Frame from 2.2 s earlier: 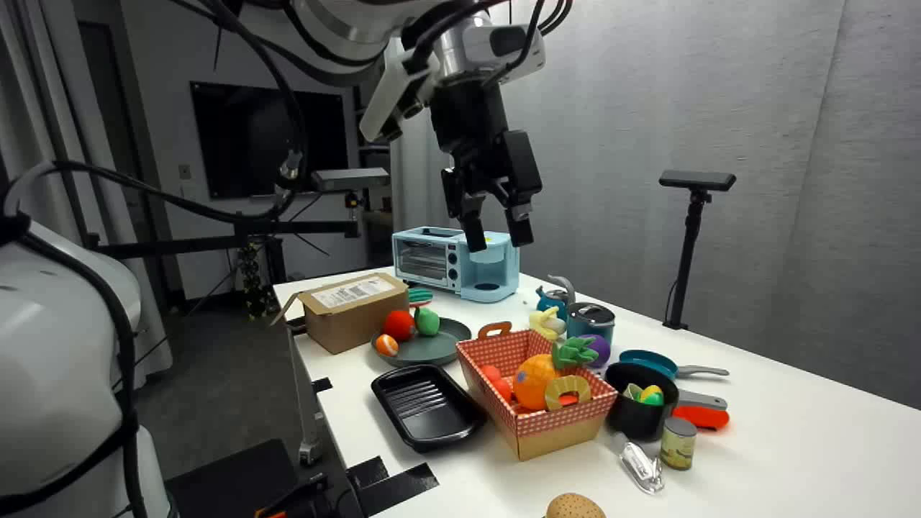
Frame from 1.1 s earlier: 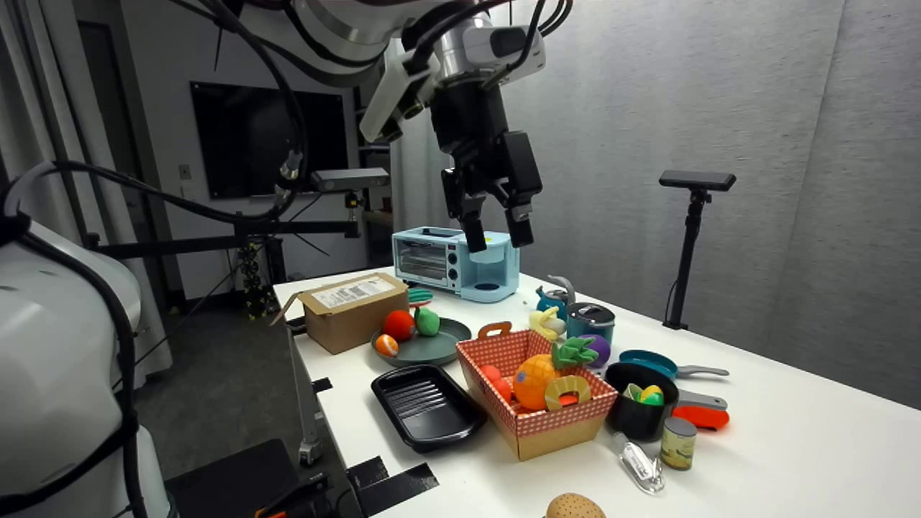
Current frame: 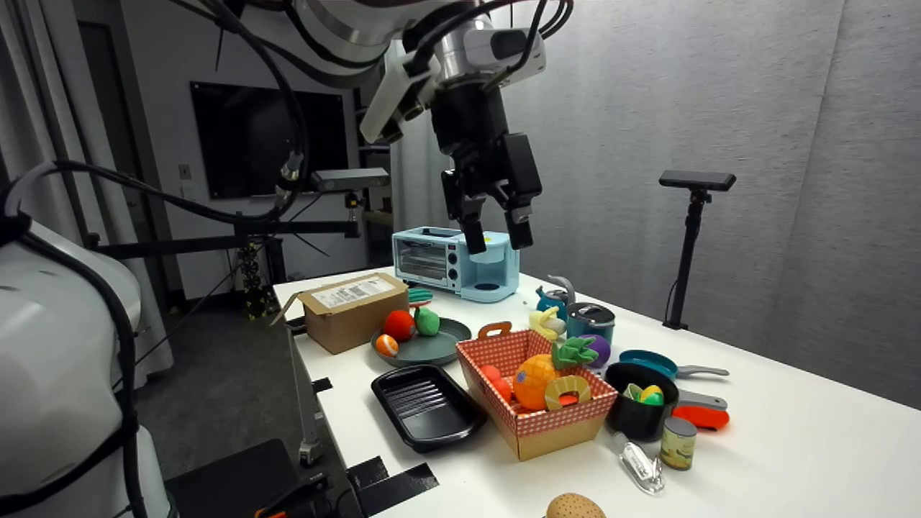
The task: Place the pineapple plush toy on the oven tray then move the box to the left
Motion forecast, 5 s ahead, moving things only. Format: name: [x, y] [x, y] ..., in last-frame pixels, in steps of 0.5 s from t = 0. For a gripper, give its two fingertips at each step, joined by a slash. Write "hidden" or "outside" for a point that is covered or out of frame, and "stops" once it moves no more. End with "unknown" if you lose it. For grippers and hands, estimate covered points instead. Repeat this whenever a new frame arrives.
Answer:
gripper: [523, 246]/[481, 253] [541, 268]/[494, 271] [544, 297]/[492, 298] [530, 299]/[484, 297] [544, 312]/[504, 304] [554, 340]/[517, 328] [565, 339]/[527, 326] [571, 348]/[533, 335] [564, 379]/[527, 363] [563, 403]/[536, 389] [562, 380]/[551, 376]

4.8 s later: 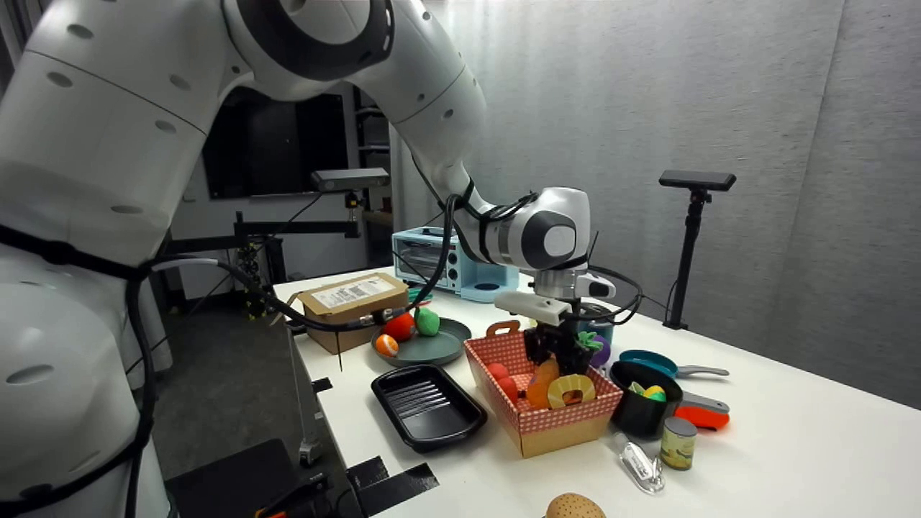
pineapple plush toy: [555, 373] [519, 343] [482, 314] [446, 286] [431, 284] [438, 301] [430, 306] [424, 321] [428, 370] [432, 409] [432, 409]
gripper: [563, 396]/[546, 388] [552, 345]/[543, 342] [500, 307]/[491, 307] [453, 293]/[444, 293] [438, 289]/[428, 291] [448, 309]/[438, 310] [445, 323]/[434, 324] [436, 320]/[412, 322] [451, 317]/[401, 320] [466, 324]/[415, 328] [501, 305]/[452, 310]

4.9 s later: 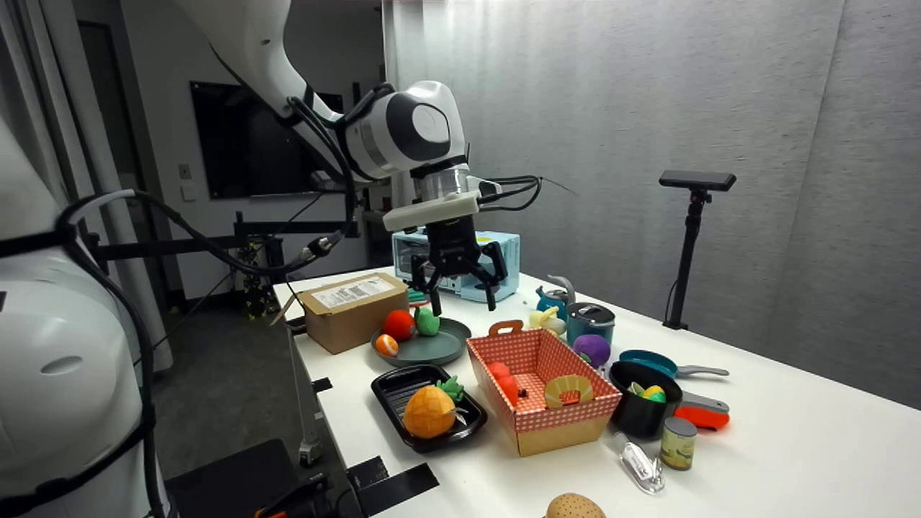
red checkered box: [543, 390] [543, 390] [543, 390] [543, 390] [543, 390] [543, 390] [542, 389] [540, 388] [535, 383] [527, 375] [520, 365]
red plush toy: [502, 384] [502, 384] [502, 384] [502, 384] [502, 384] [502, 384] [502, 384] [501, 382] [499, 378] [494, 370] [487, 361]
yellow pineapple ring: [568, 393] [568, 393] [568, 393] [568, 393] [568, 393] [568, 393] [566, 392] [558, 391] [548, 386] [537, 377] [530, 366]
gripper: [491, 309]/[441, 315] [521, 302]/[474, 308] [533, 302]/[488, 307] [519, 322]/[482, 324] [500, 359]/[490, 359] [498, 370]/[498, 370] [494, 342]/[494, 342] [499, 342]/[498, 342] [503, 347]/[503, 347] [499, 343]/[498, 343] [488, 334]/[487, 334]

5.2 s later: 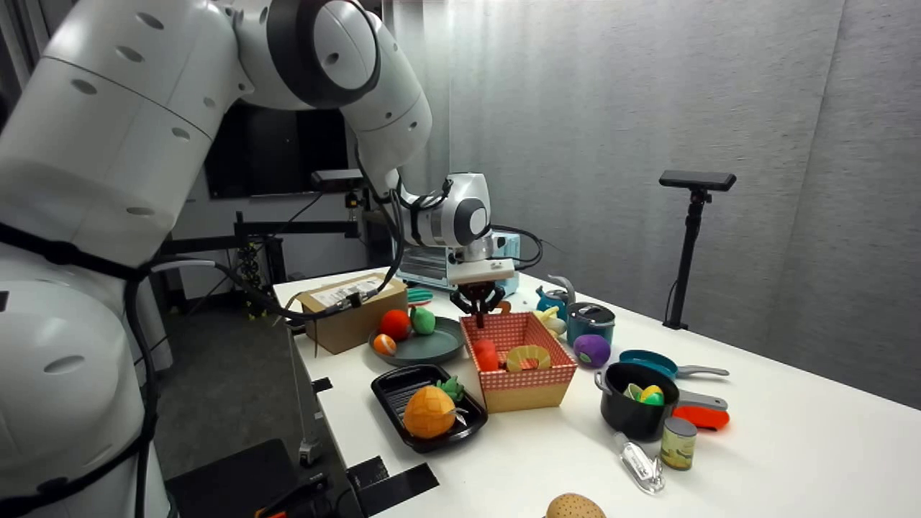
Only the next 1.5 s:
gripper: [482, 327]/[482, 327] [463, 309]/[463, 309] [459, 308]/[459, 308] [458, 310]/[443, 309]

